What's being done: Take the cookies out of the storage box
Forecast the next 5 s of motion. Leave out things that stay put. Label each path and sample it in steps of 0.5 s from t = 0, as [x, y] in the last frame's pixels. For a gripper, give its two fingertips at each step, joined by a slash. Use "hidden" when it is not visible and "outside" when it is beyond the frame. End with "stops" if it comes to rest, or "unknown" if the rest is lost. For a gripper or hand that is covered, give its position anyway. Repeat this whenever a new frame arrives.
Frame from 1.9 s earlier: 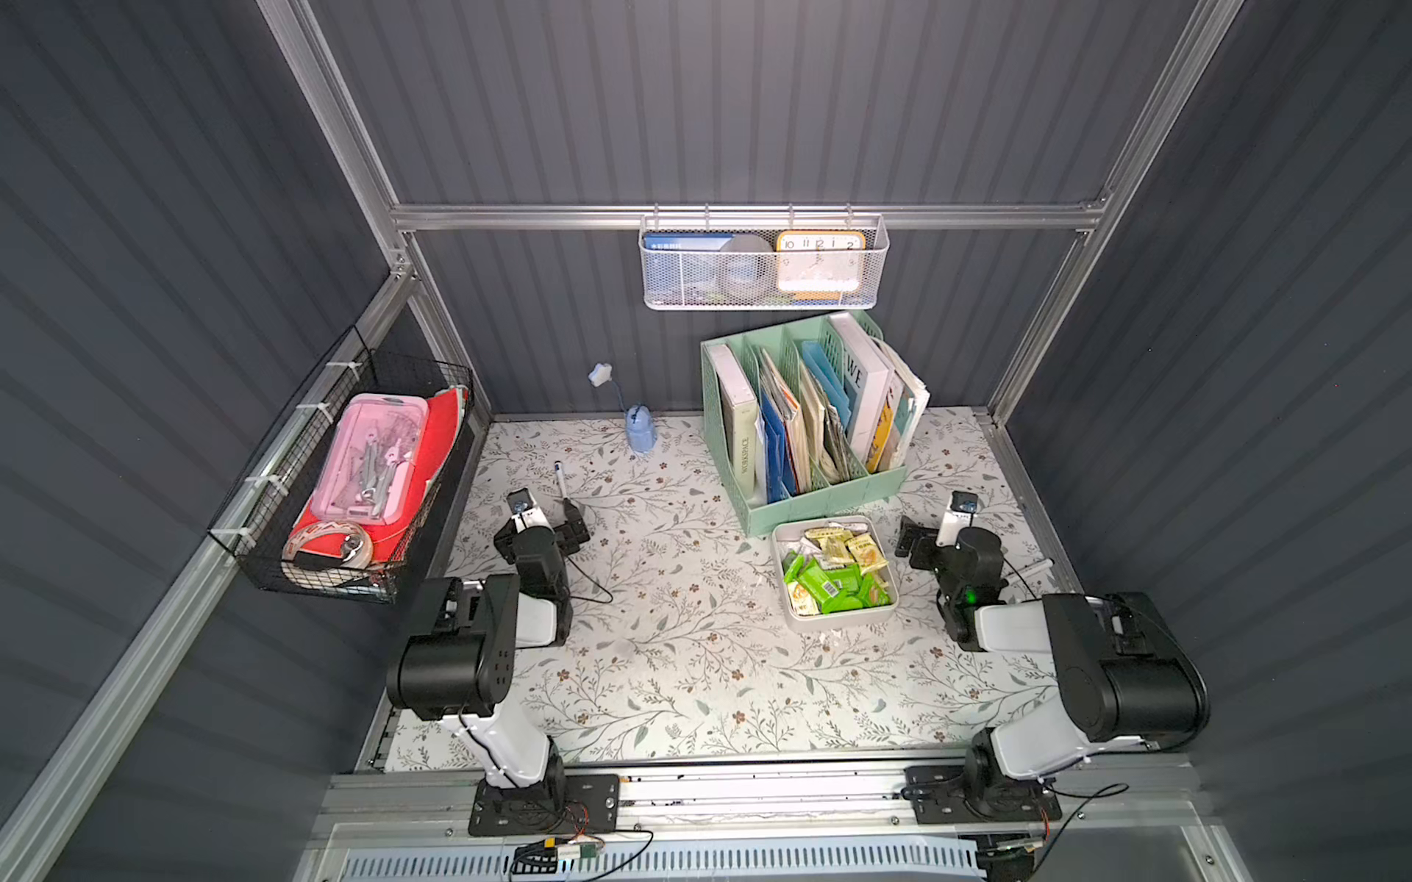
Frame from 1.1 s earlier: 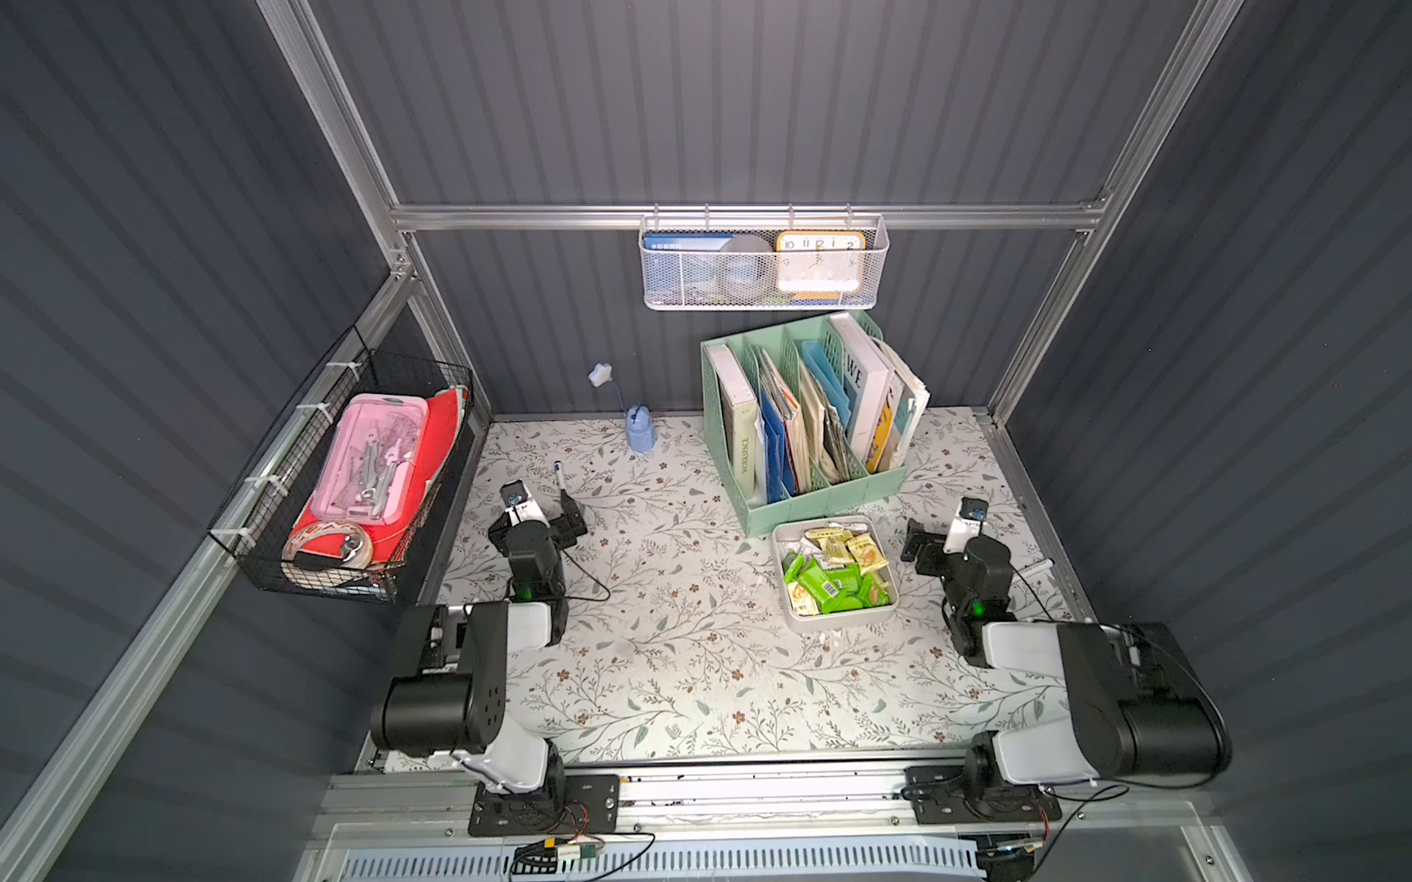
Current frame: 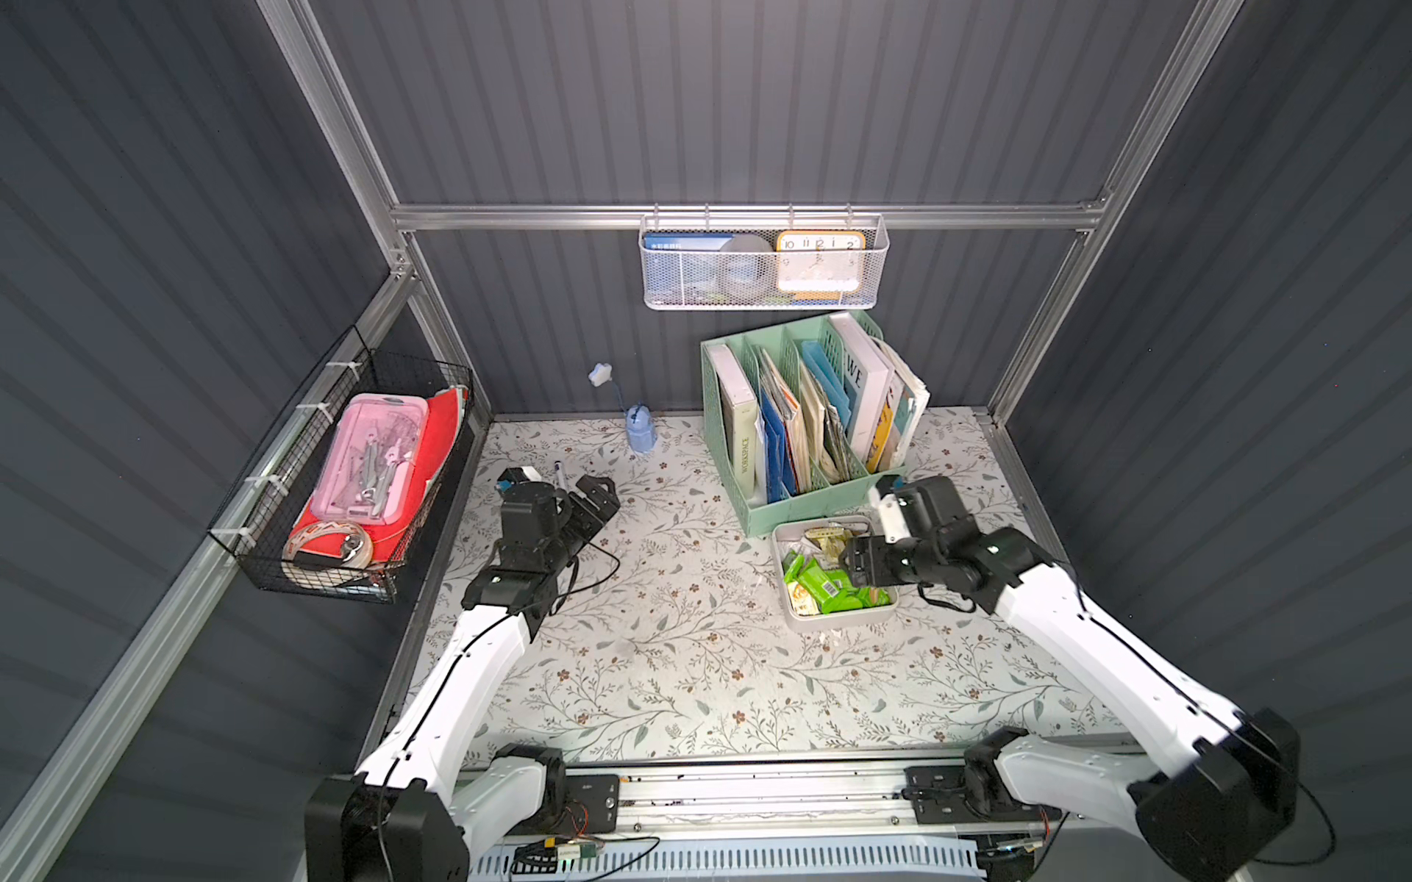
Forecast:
green cookie packet: [819, 584] [819, 584] [819, 584] [819, 584] [819, 584] [811, 577] [757, 586] [724, 595] [700, 603] stops
robot's left gripper: [574, 520]/[611, 485] [578, 535]/[609, 496] [579, 545]/[606, 504] [573, 555]/[601, 513] [572, 552]/[599, 512] [568, 555]/[596, 514] [554, 573]/[580, 529] [530, 585]/[556, 540] [525, 580]/[554, 536] [531, 555]/[561, 514] [666, 516]/[702, 498]
robot's right gripper: [841, 561]/[886, 558] [813, 588]/[851, 569] [800, 589]/[831, 570] [803, 591]/[829, 572] [806, 591]/[827, 574] [809, 580]/[826, 568] [750, 573]/[769, 566] [673, 584]/[693, 582] [677, 600]/[700, 597] [679, 553]/[718, 552] [807, 522]/[844, 532]

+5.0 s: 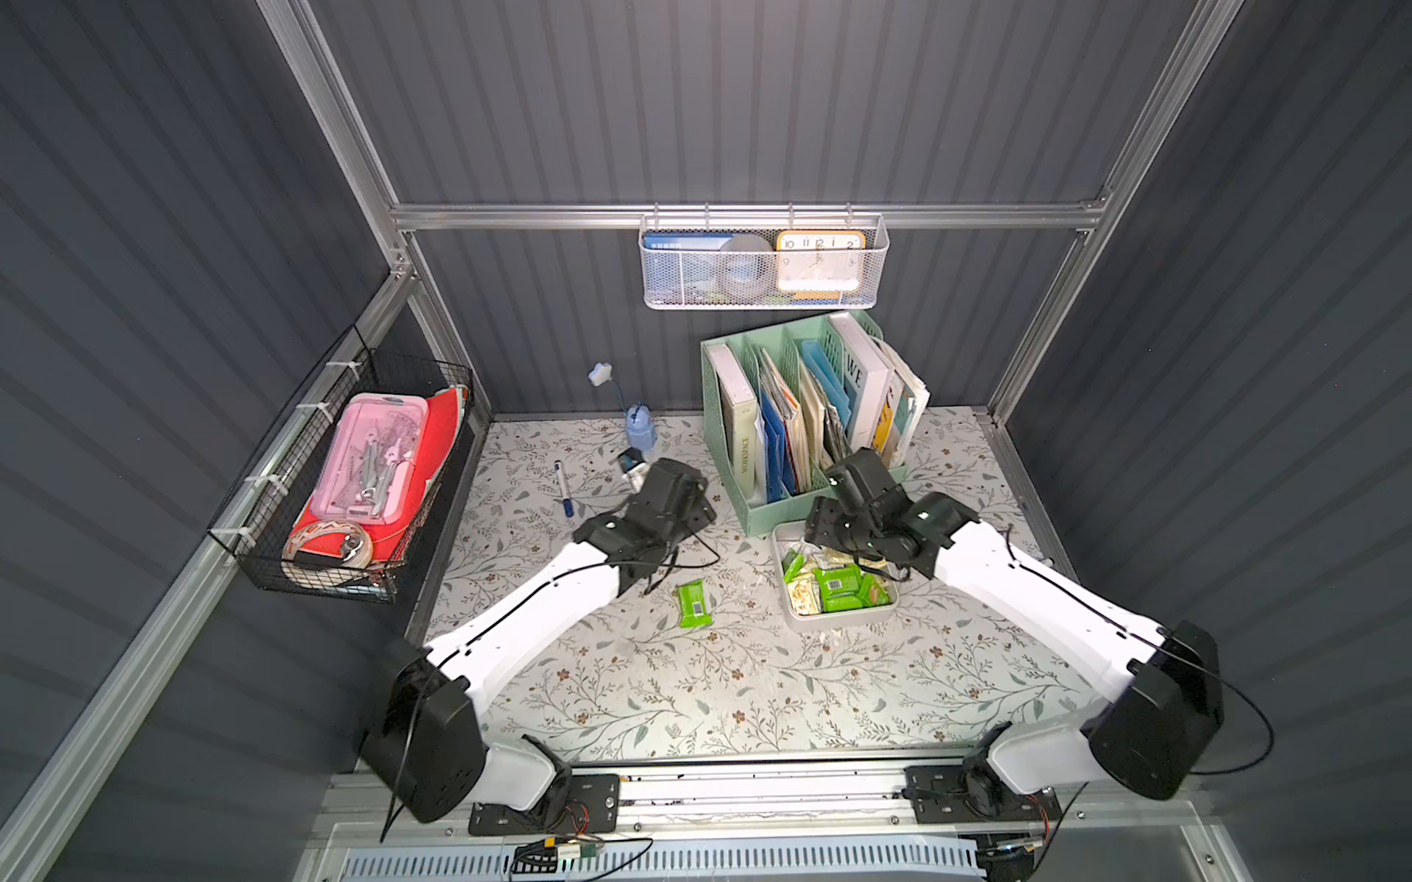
green cookie packet: [799, 569] [799, 569] [799, 569] [799, 569] hidden hidden [655, 567] [656, 578] [657, 597] stops
robot's left gripper: [666, 516]/[702, 498] [774, 532]/[811, 547] [786, 540]/[815, 559] [792, 550]/[802, 556] [794, 549]/[801, 553] [768, 506]/[776, 507] [636, 547]/[641, 541] [636, 577]/[638, 570] [636, 599]/[637, 584] [623, 636]/[625, 597] [622, 544]/[640, 510]
robot's right gripper: [807, 522]/[844, 532] [888, 534]/[925, 553] [903, 537]/[940, 558] [905, 539]/[942, 559] [905, 539]/[943, 559] [898, 537]/[934, 557] [885, 536]/[920, 555] [882, 540]/[916, 559] [881, 542]/[915, 561] [883, 549]/[917, 569] [851, 566]/[882, 582]

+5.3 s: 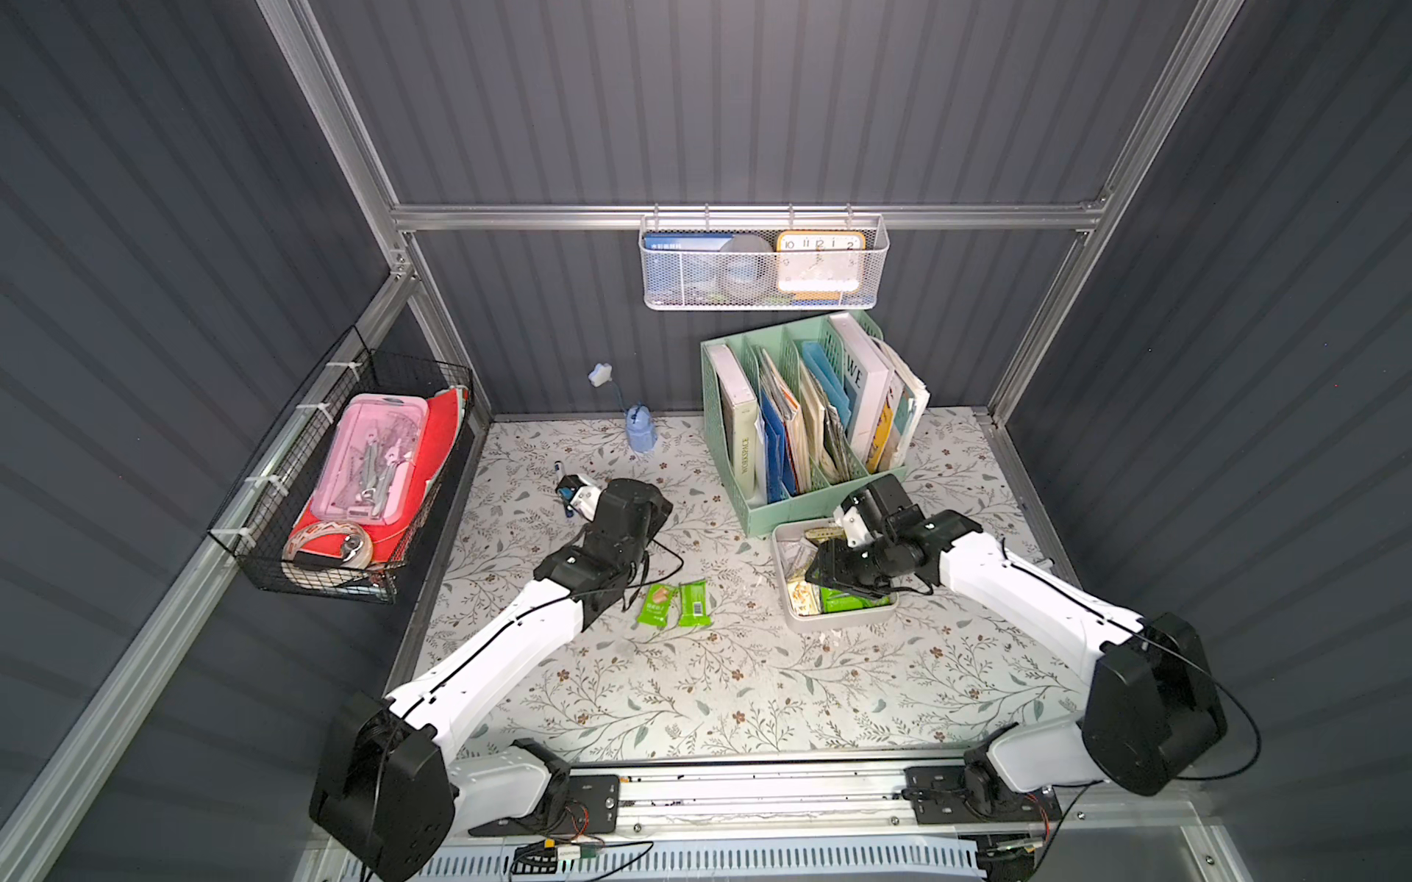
yellow cookie packet: [803, 595] [803, 595] [803, 595] [803, 595] [805, 587] [767, 588] [741, 594] stops
robot's left gripper: [631, 517]/[654, 489] [631, 517]/[655, 489] [626, 516]/[649, 488] [627, 516]/[649, 488] [624, 522]/[647, 493] [618, 524]/[641, 495] [612, 530]/[634, 501] [625, 533]/[647, 504] [712, 482]/[742, 464] [797, 557]/[827, 555] [803, 573]/[834, 571]
robot's right gripper: [806, 577]/[834, 585] [793, 581]/[814, 585] [795, 584]/[811, 587] [796, 581]/[802, 582] [806, 568]/[812, 569] [784, 560]/[787, 561] [739, 576]/[742, 576] [729, 578]/[745, 582] [797, 525]/[818, 532] [899, 571]/[922, 583] [892, 565]/[913, 579]

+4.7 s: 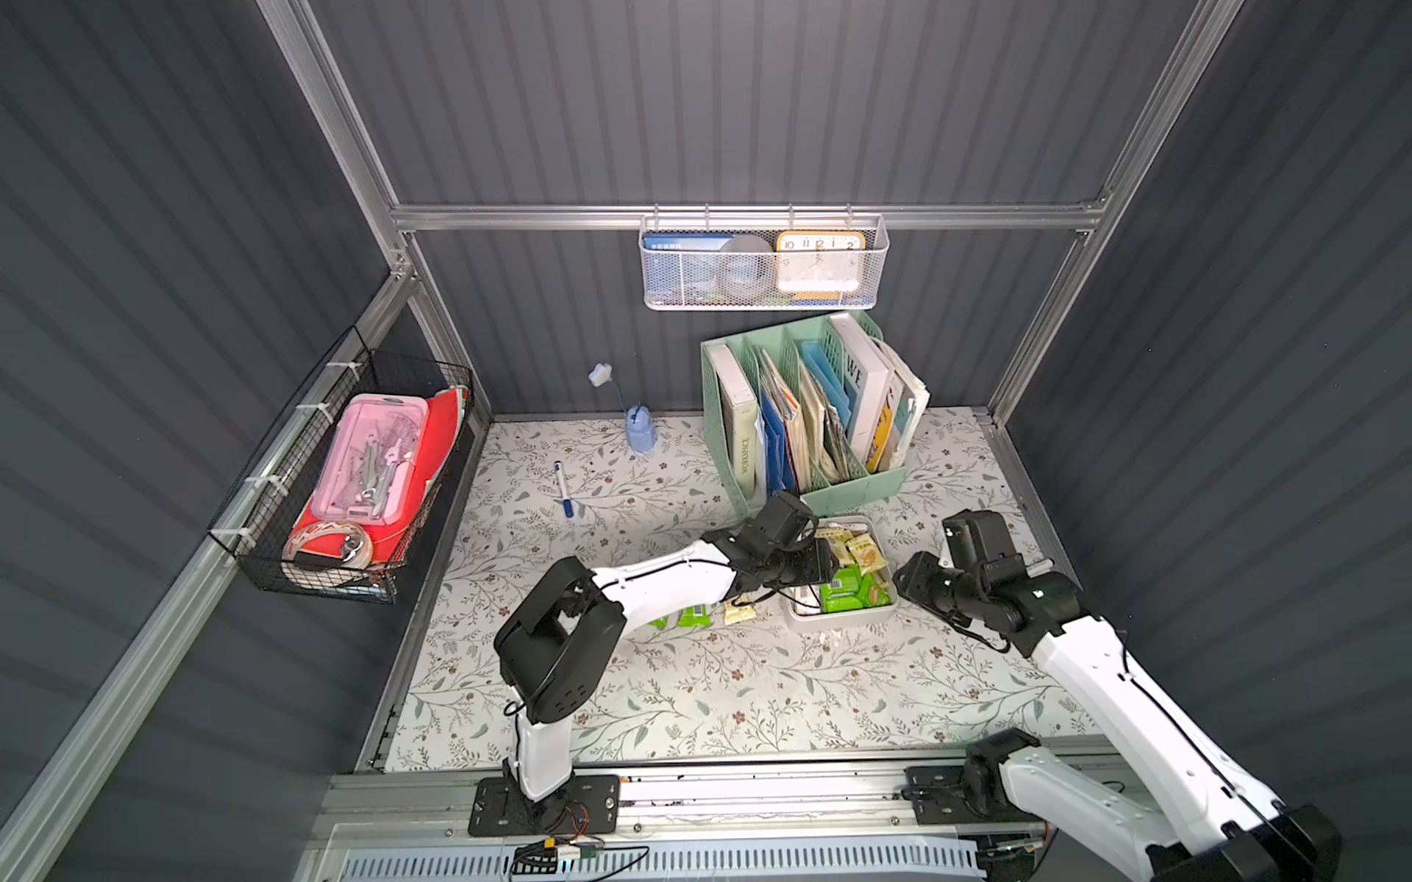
green cookie packet: [838, 582] [838, 582] [838, 582] [838, 582] [838, 582] [838, 582] [840, 582] [839, 580] [810, 578] [774, 576] [769, 585]
robot's left gripper: [809, 568]/[838, 567] [805, 572]/[835, 569] [822, 574]/[848, 571] [833, 570]/[843, 569] [833, 564]/[843, 562] [830, 566]/[854, 563] [829, 589]/[851, 588] [840, 583]/[849, 582] [832, 575]/[840, 575] [763, 577]/[770, 574] [757, 588]/[763, 583]

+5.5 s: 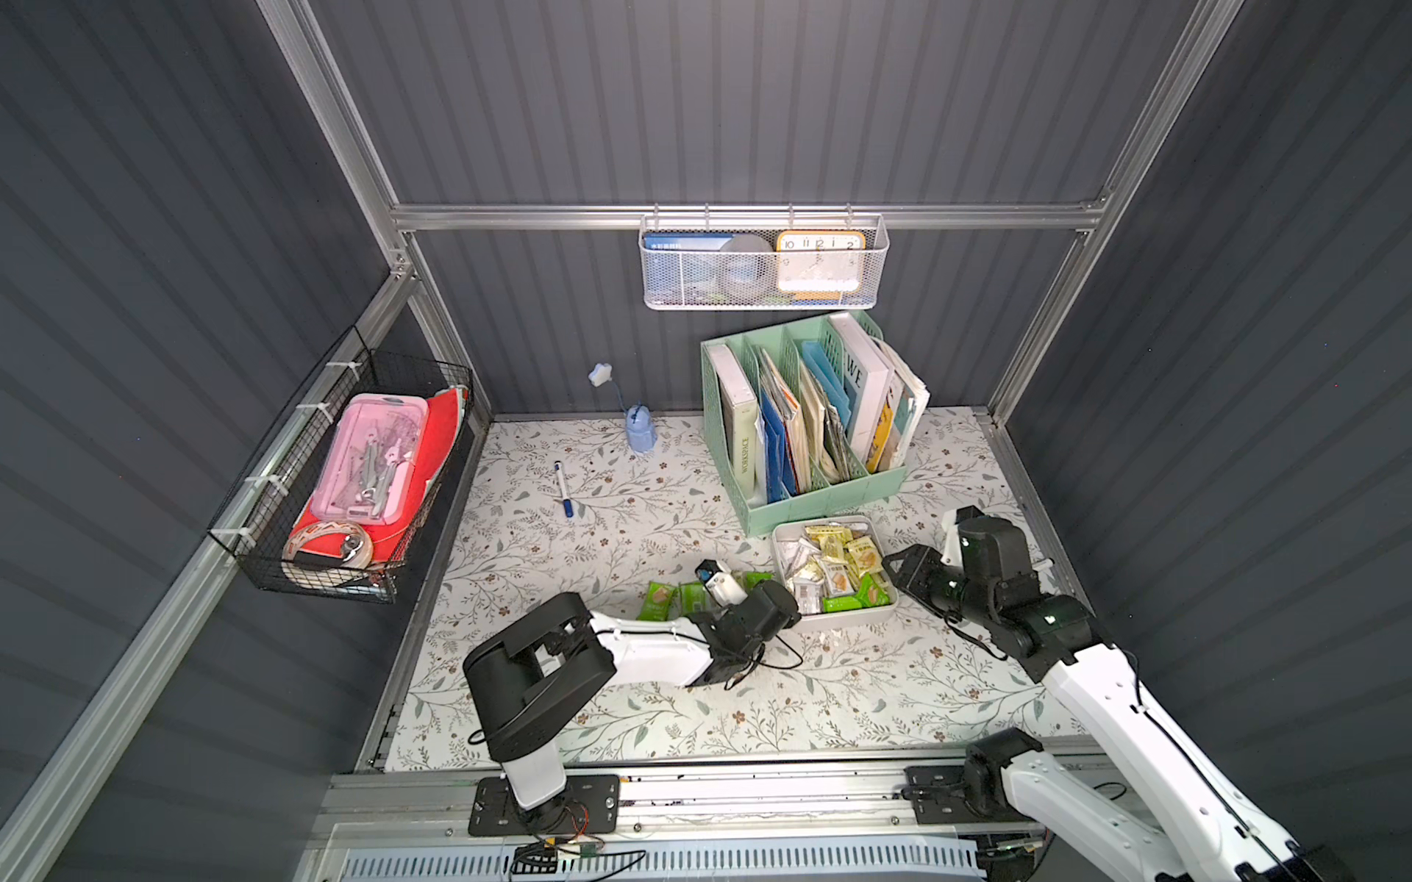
yellow cookie packet: [865, 553] [865, 553] hidden hidden hidden hidden hidden [852, 556] [845, 551] [812, 567] [703, 581]
robot's left gripper: [759, 609]/[780, 591] [744, 581]/[771, 561] [700, 508]/[725, 490] [675, 509]/[691, 482] [666, 520]/[679, 490] [662, 519]/[672, 489] [662, 509]/[671, 479] [661, 509]/[669, 479] [658, 508]/[665, 479] [638, 498]/[648, 470] [591, 517]/[600, 487]
robot's right gripper: [884, 561]/[902, 575] [869, 568]/[888, 581] [846, 560]/[869, 573] [843, 540]/[860, 567] [833, 551]/[843, 579] [836, 549]/[844, 575] [832, 544]/[838, 564] [835, 541]/[837, 549] [840, 534]/[842, 541] [814, 557]/[818, 564] [699, 572]/[704, 575]

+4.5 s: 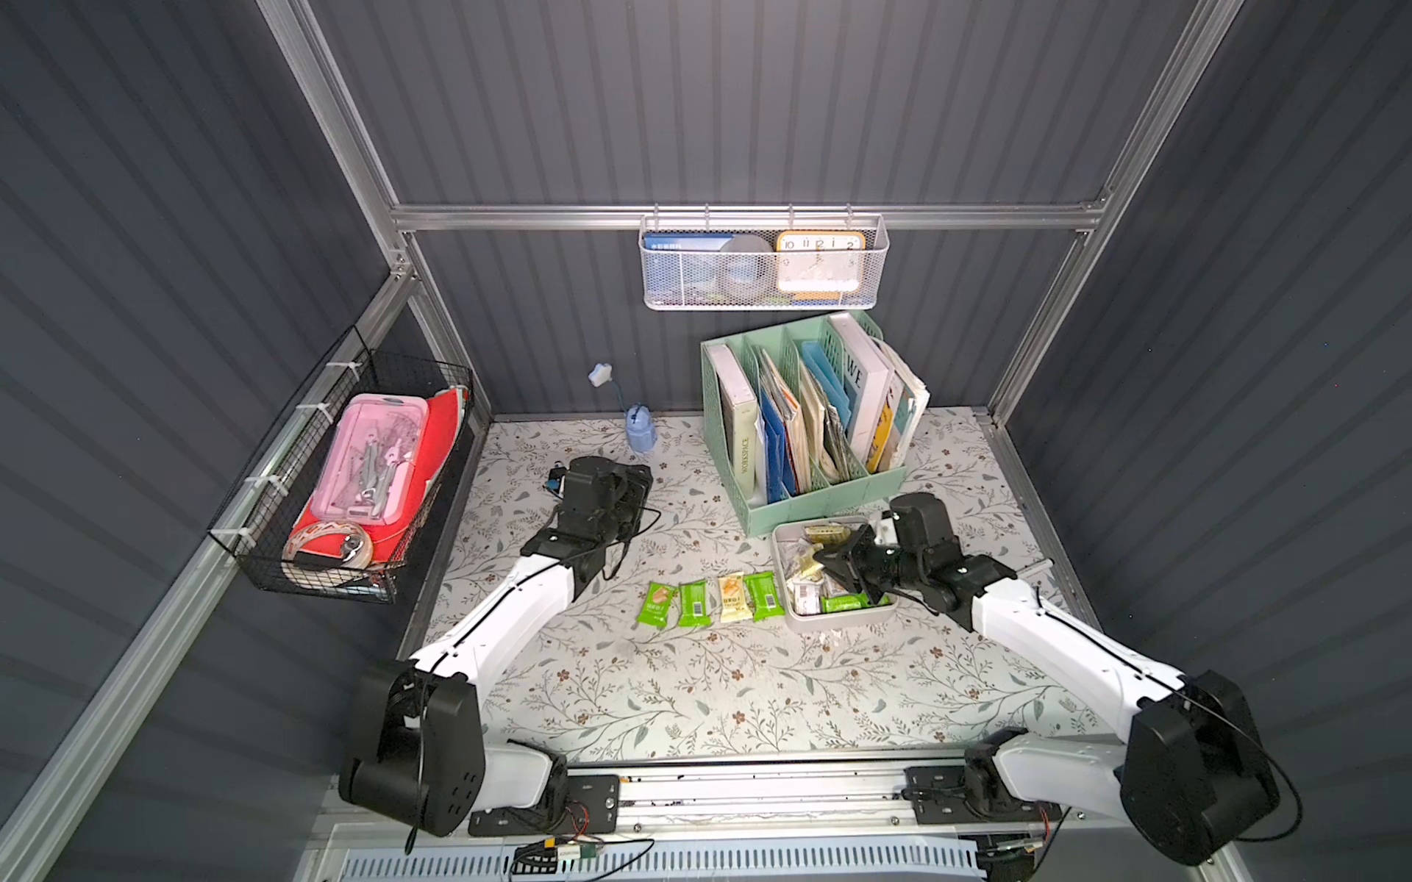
yellow cookie packet: [812, 567] [703, 581] [639, 590] [623, 594] stops
robot's left gripper: [638, 498]/[648, 470] [591, 517]/[600, 487] [568, 550]/[577, 516] [568, 552]/[576, 518] [579, 537]/[591, 505] [654, 508]/[673, 484] [686, 510]/[706, 489] [694, 512]/[714, 492] [694, 512]/[714, 492] [693, 512]/[712, 492] [684, 523]/[703, 501]
robot's right gripper: [814, 557]/[818, 564] [699, 572]/[704, 575] [624, 589]/[629, 591] [619, 589]/[634, 591] [652, 545]/[672, 546] [803, 554]/[826, 558] [823, 575]/[856, 575] [819, 575]/[850, 573] [820, 578]/[844, 576] [826, 566]/[848, 564] [820, 555]/[842, 554]

